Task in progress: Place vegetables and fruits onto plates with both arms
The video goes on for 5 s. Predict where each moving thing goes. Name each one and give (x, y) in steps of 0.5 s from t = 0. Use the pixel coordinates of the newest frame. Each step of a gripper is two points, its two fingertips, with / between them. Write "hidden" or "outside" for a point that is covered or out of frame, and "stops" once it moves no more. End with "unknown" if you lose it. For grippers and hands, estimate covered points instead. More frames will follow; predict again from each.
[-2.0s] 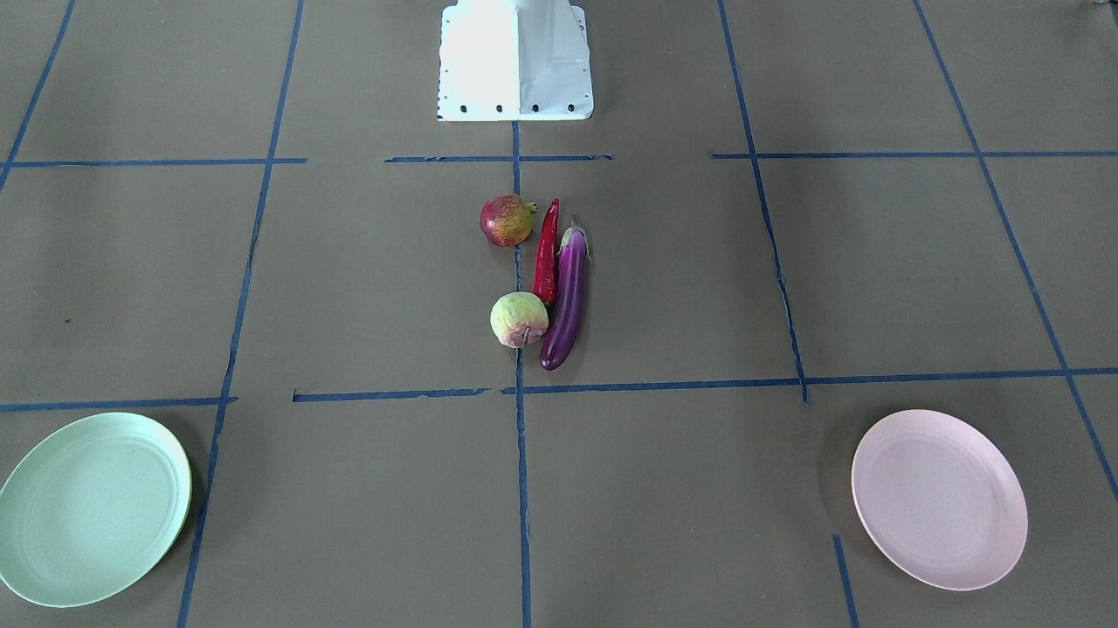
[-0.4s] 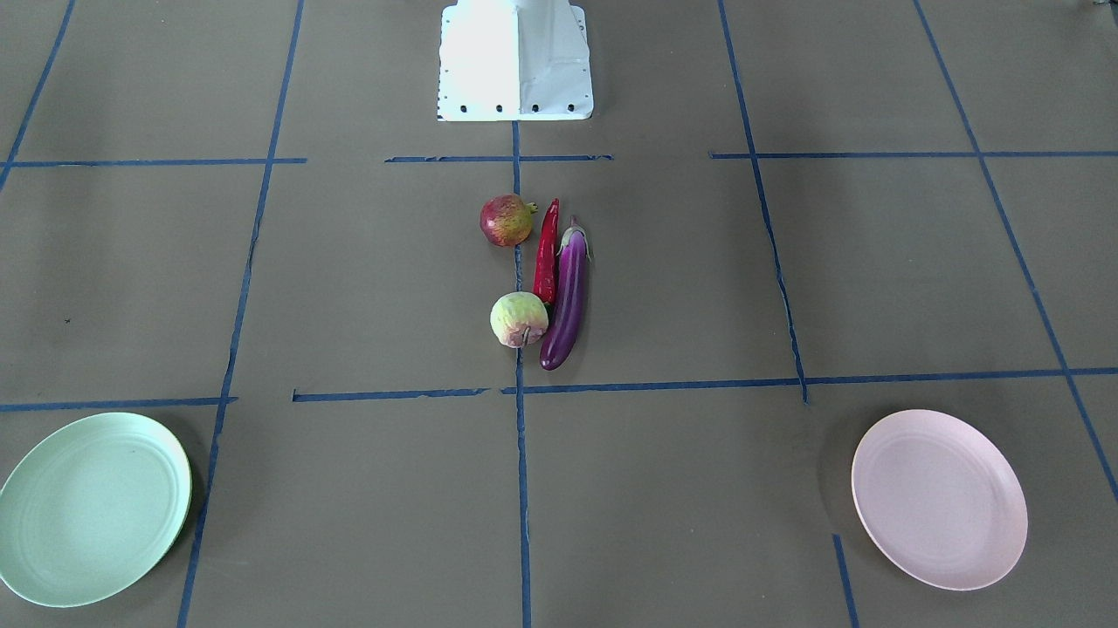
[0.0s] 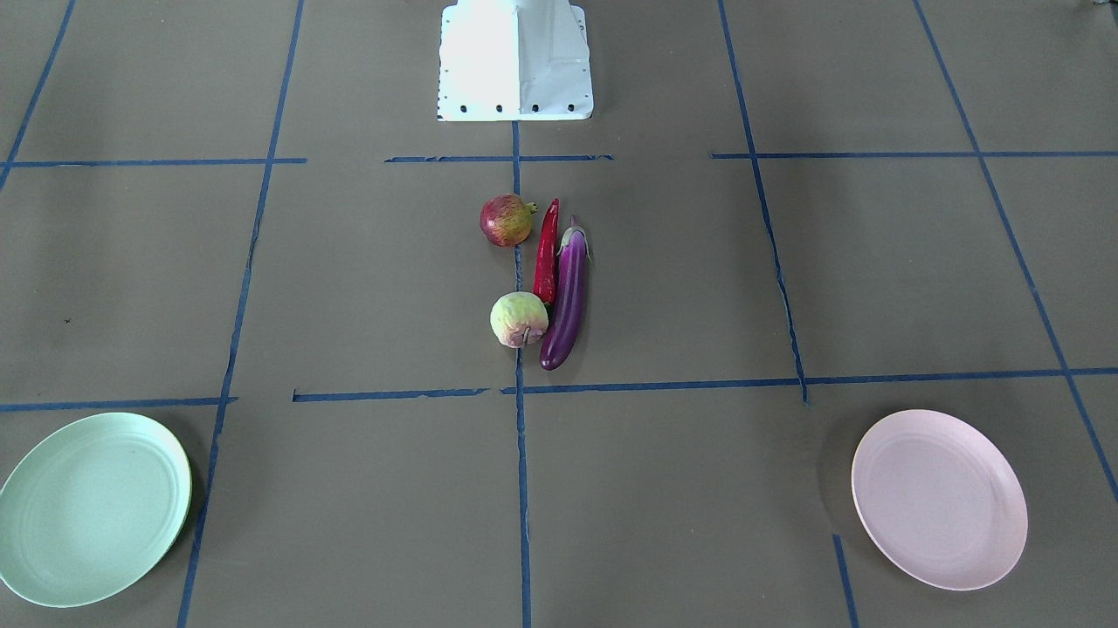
red pomegranate: (507, 220) (507, 220) (507, 220) (507, 220) (507, 220) (507, 220) (506, 220) (505, 221) (467, 231) (417, 244) (367, 258)
robot's right gripper: outside outside (78, 214)/(14, 221) (281, 220)/(223, 229) (438, 202)/(386, 190) (497, 214)/(452, 185) (518, 229)/(476, 197) (522, 229)/(482, 197) (519, 237)/(479, 204) (513, 227)/(481, 201) (422, 247)/(381, 224)

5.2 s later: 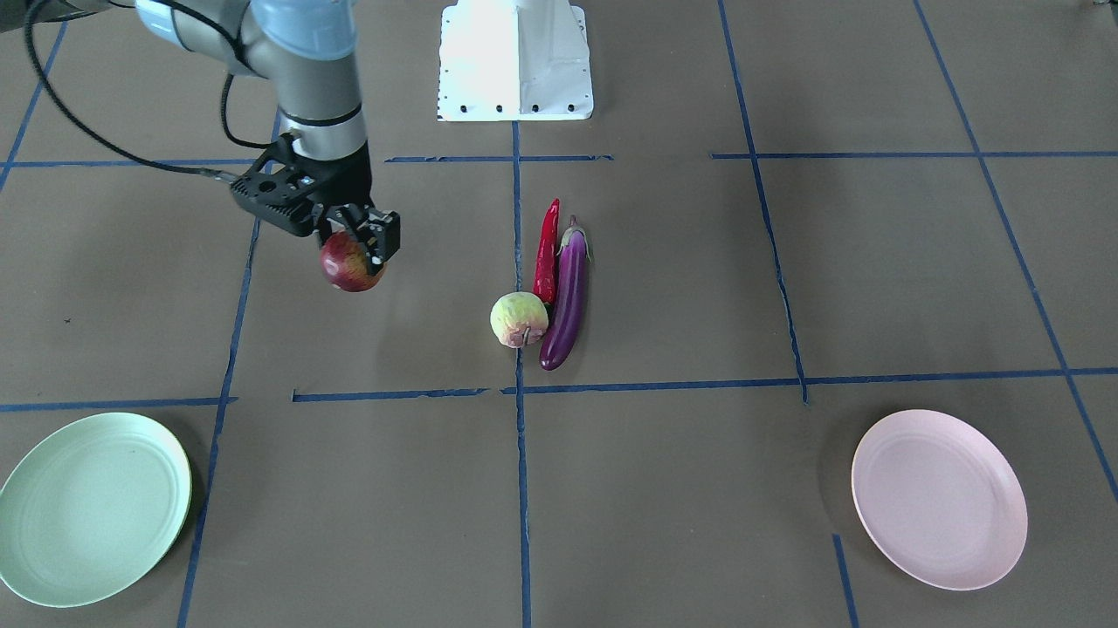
red pomegranate: (351, 262) (184, 383) (106, 436) (84, 443) (65, 450) (73, 452) (81, 453) stops
purple eggplant: (566, 297) (566, 297) (566, 297) (566, 297) (566, 297) (566, 297) (566, 297) (566, 297) (566, 297) (637, 344) (714, 395)
robot's left gripper: outside outside outside outside/(1102, 183) (1050, 240)/(986, 221) (868, 245)/(804, 231) (719, 254)/(656, 240) (630, 291)/(573, 279) (604, 293)/(553, 284) (590, 302)/(568, 299) (661, 360)/(637, 360)
robot's right gripper: (376, 270)/(332, 248) (208, 378)/(152, 358) (111, 466)/(51, 452) (128, 452)/(57, 442) (192, 370)/(120, 371) (230, 311)/(162, 316) (258, 285)/(193, 291) (336, 252)/(274, 256) (355, 249)/(293, 252) (356, 249)/(294, 252) (368, 249)/(306, 251)

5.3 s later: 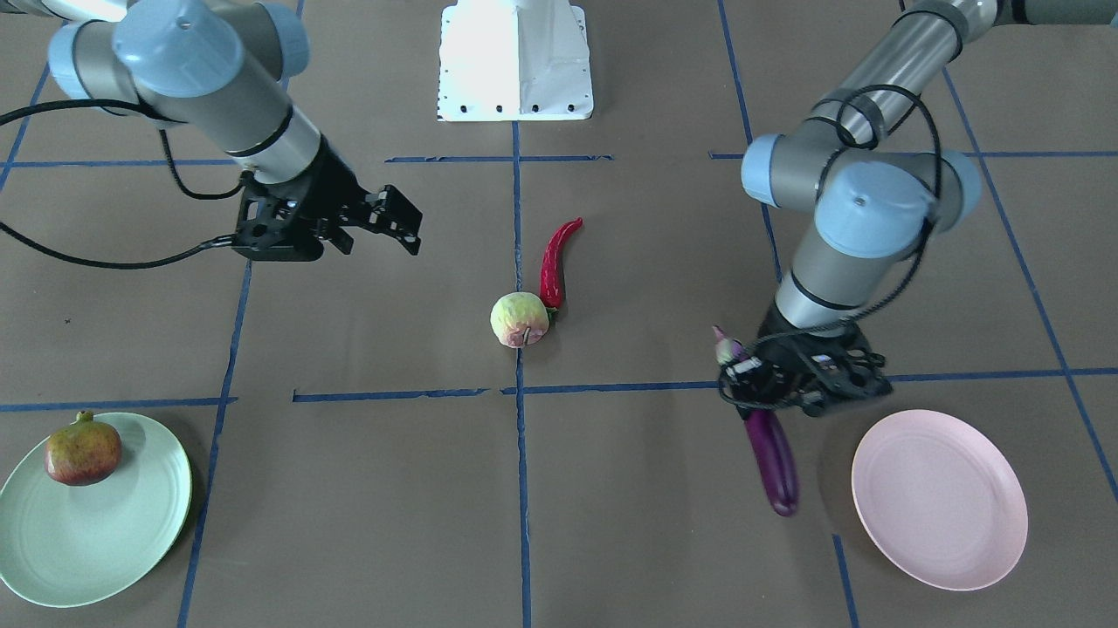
pale green peach: (519, 319) (519, 319) (519, 319) (519, 319) (519, 319) (480, 337) (408, 370) (334, 404) (185, 496) (101, 535) (68, 555)
purple eggplant: (760, 426) (876, 469) (987, 511) stops
robot's left gripper: (784, 422)/(760, 426) (979, 484)/(957, 490) (1029, 488)/(979, 499) (1018, 485)/(945, 499) (996, 474)/(924, 487) (994, 464)/(922, 476) (968, 451)/(898, 461) (807, 388)/(745, 394) (693, 328)/(632, 327) (618, 294)/(558, 287) (583, 279)/(524, 274)
robot's right gripper: (426, 250)/(365, 249) (512, 278)/(452, 269) (537, 305)/(478, 292) (549, 305)/(491, 288) (550, 319)/(492, 301) (547, 329)/(491, 311) (517, 334)/(467, 318) (366, 408)/(308, 393) (196, 515)/(132, 499) (117, 551)/(47, 534) (107, 550)/(21, 535)

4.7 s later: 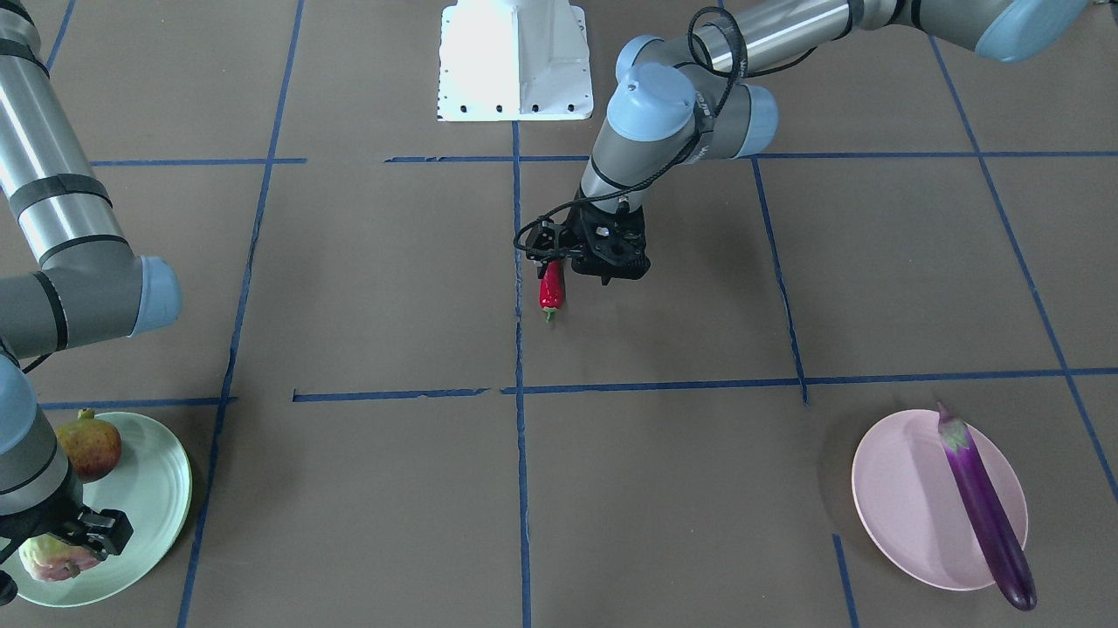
red chili pepper: (554, 267) (554, 267) (575, 286) (610, 318) (701, 368) (885, 447) (904, 462) (919, 476) stops
robot's left gripper: (599, 283)/(541, 276) (570, 282)/(514, 279) (557, 290)/(524, 289) (559, 308)/(542, 307) (724, 404)/(704, 408) (900, 477)/(880, 483) (951, 507)/(923, 516) (1018, 482)/(947, 494) (1094, 375)/(1013, 366) outside outside
robot's right gripper: (103, 550)/(32, 535) (111, 550)/(25, 536) (126, 542)/(41, 529) (134, 534)/(49, 523) (170, 459)/(92, 454) (176, 380)/(104, 382) (168, 353)/(97, 356) (110, 350)/(40, 350) outside outside outside

